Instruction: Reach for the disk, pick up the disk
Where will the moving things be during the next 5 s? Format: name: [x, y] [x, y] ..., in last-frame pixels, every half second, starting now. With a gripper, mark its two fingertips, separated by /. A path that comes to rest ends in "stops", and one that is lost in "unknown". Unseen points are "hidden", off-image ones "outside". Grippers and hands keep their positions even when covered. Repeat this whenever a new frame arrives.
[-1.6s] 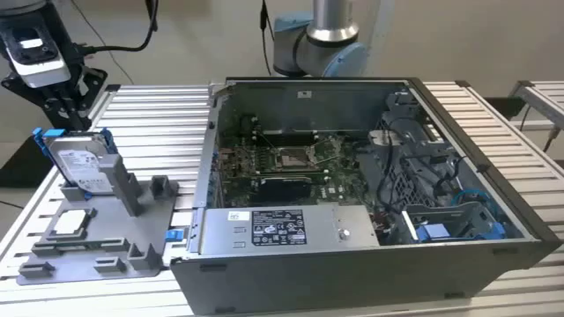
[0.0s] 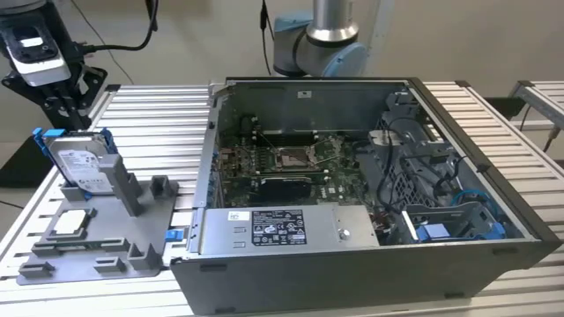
gripper: [86, 126]/[86, 126] [81, 123]/[81, 123] [67, 123]/[67, 123] [53, 125]/[53, 125] [48, 124]/[48, 124] [48, 124]/[48, 124] [52, 124]/[52, 124] stops

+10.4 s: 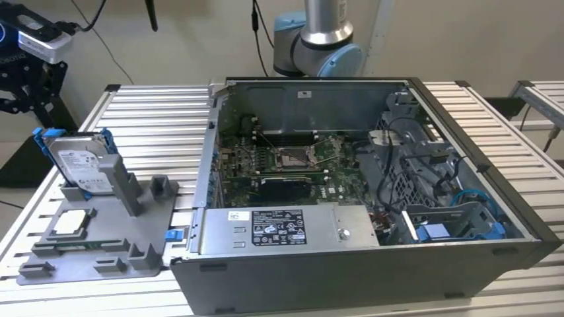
gripper: [50, 125]/[50, 125] [49, 125]/[49, 125] [49, 125]/[49, 125] [48, 125]/[48, 125] [48, 126]/[48, 126] [48, 126]/[48, 126] [49, 126]/[49, 126] [50, 127]/[50, 127] [51, 127]/[51, 127] [51, 127]/[51, 127] [62, 106]/[29, 138]

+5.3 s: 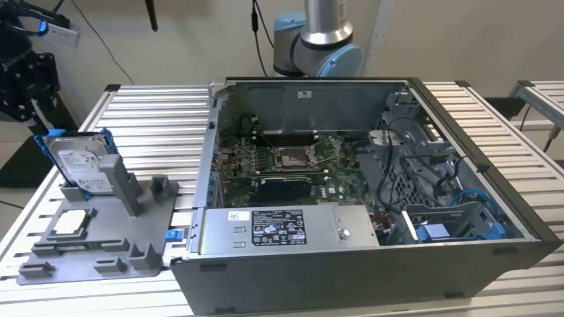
gripper: [62, 106]/[29, 138] [63, 106]/[31, 139] [66, 109]/[37, 141] [68, 112]/[40, 145] [69, 116]/[42, 149] [72, 120]/[46, 153] [74, 124]/[49, 157] [77, 128]/[52, 161] stops

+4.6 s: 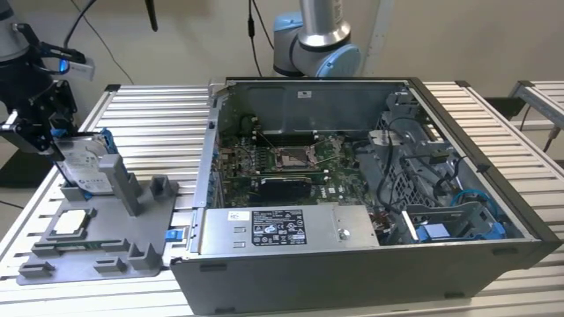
gripper: [77, 129]/[52, 162] [78, 131]/[54, 164] [80, 135]/[57, 168] [83, 138]/[60, 171] [84, 139]/[62, 172] [84, 139]/[62, 172] [78, 159]/[78, 159] stops

